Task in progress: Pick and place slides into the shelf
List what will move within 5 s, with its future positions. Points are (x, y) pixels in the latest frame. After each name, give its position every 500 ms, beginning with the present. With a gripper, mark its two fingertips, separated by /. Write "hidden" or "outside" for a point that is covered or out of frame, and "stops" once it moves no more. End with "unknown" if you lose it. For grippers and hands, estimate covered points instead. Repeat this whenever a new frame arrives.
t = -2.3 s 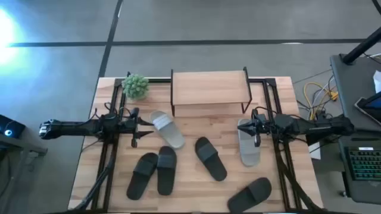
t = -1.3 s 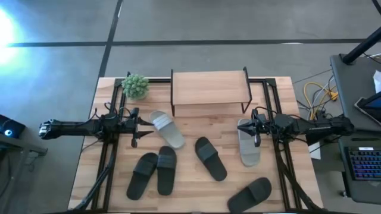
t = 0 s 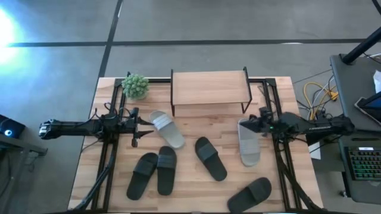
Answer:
black slide sandal: (211, 159) (211, 159) (211, 159) (211, 159) (211, 159) (211, 159) (211, 159) (209, 159) (201, 153) (193, 140) (192, 133)
robot's left gripper: (154, 125)/(154, 130) (152, 116)/(153, 121) (148, 108)/(148, 109) (150, 114)/(149, 115) (151, 116)/(150, 117) (151, 117)/(150, 119) (152, 120)/(151, 122) stops
robot's right gripper: (241, 123)/(241, 123) (238, 120)/(237, 120) (214, 120)/(214, 120) (201, 131)/(201, 131) (207, 138)/(209, 133) (219, 147)/(220, 140) (215, 160)/(214, 154) (207, 158)/(207, 152) (201, 148)/(201, 148) (192, 131)/(192, 131) (188, 111)/(188, 111)

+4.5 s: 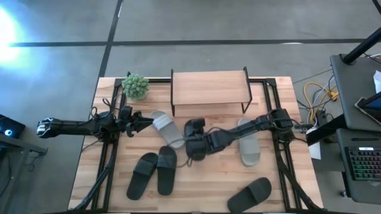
black slide sandal: (193, 140) (192, 133) (190, 127) (189, 128) (188, 129) (185, 125) stops
robot's right gripper: (192, 131)/(192, 131) (188, 111)/(188, 111) (188, 119)/(188, 118) (181, 123)/(181, 123) (185, 119)/(185, 119) (185, 118)/(185, 114) (187, 120)/(188, 115) (201, 149)/(202, 146) (227, 173)/(230, 169) (253, 197)/(257, 195) (249, 203)/(253, 201)

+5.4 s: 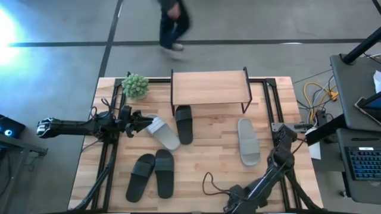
black slide sandal: (250, 195) (250, 195) (251, 196) (251, 196) (247, 196) (242, 196) (214, 161) (207, 135) (204, 130) (201, 129) (201, 128)
robot's right gripper: (246, 206)/(250, 204) (233, 195)/(236, 194) (251, 195)/(255, 193) (250, 195)/(258, 192) (255, 191)/(261, 189) (247, 190)/(247, 190) (214, 146)/(214, 146) (206, 123)/(206, 123) (201, 119)/(201, 119) (201, 124)/(202, 118) (202, 136)/(204, 130)

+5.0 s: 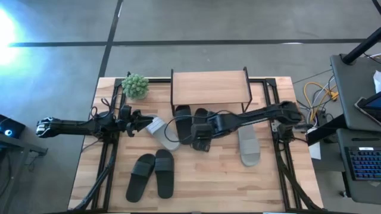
light grey slide sandal: (162, 132) (162, 132) (162, 132) (162, 132) (162, 132) (162, 132) (162, 132) (159, 131) (155, 129) (151, 127) (150, 127)
robot's left gripper: (154, 119)/(153, 121) (154, 119)/(153, 121) (154, 119)/(153, 122) (154, 120)/(154, 122) (155, 120)/(154, 122) (156, 127)/(156, 130) (155, 135)/(156, 137) (157, 136)/(158, 138) (145, 125)/(148, 128) (148, 119)/(151, 122) (148, 120)/(151, 123)
robot's right gripper: (202, 136)/(204, 130) (204, 154)/(204, 154) (200, 151)/(200, 151) (199, 147)/(199, 147) (213, 145)/(213, 145) (207, 150)/(207, 150) (197, 150)/(197, 150) (197, 146)/(197, 146) (198, 148)/(198, 148) (188, 150)/(189, 150) (188, 145)/(188, 145)

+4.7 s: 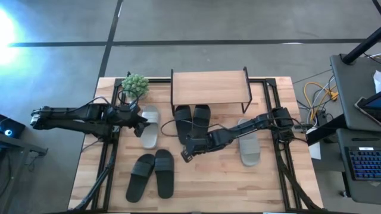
black slide sandal: (201, 124) (201, 124) (201, 124) (201, 124) (201, 124) (201, 124) (201, 124) (201, 121) (201, 119) (201, 118) (201, 115)
robot's right gripper: (188, 149)/(188, 149) (188, 146)/(188, 146) (183, 147)/(183, 147) (181, 145)/(181, 145) (184, 141)/(184, 141) (181, 135)/(181, 134) (195, 149)/(195, 149) (201, 138)/(201, 138) (205, 143)/(205, 142) (207, 134)/(207, 134) (211, 127)/(211, 127)

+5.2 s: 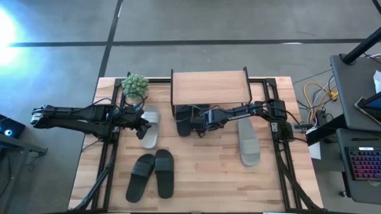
black slide sandal: (184, 117) (184, 117) (184, 117) (184, 116) (183, 112) (183, 108) (183, 104) stops
black slide sandal: (201, 114) (200, 112) (200, 112) (200, 112) (200, 112) (200, 112) (200, 112) (200, 112) (200, 109) (201, 104) (201, 101)
robot's right gripper: (210, 123)/(210, 123) (203, 134)/(203, 134) (189, 138)/(189, 138) (186, 144)/(186, 144) (184, 143)/(184, 143) (185, 134)/(185, 134) (183, 120)/(183, 120) (183, 130)/(183, 130) (198, 133)/(198, 133) (197, 120)/(197, 120) (210, 134)/(210, 134)

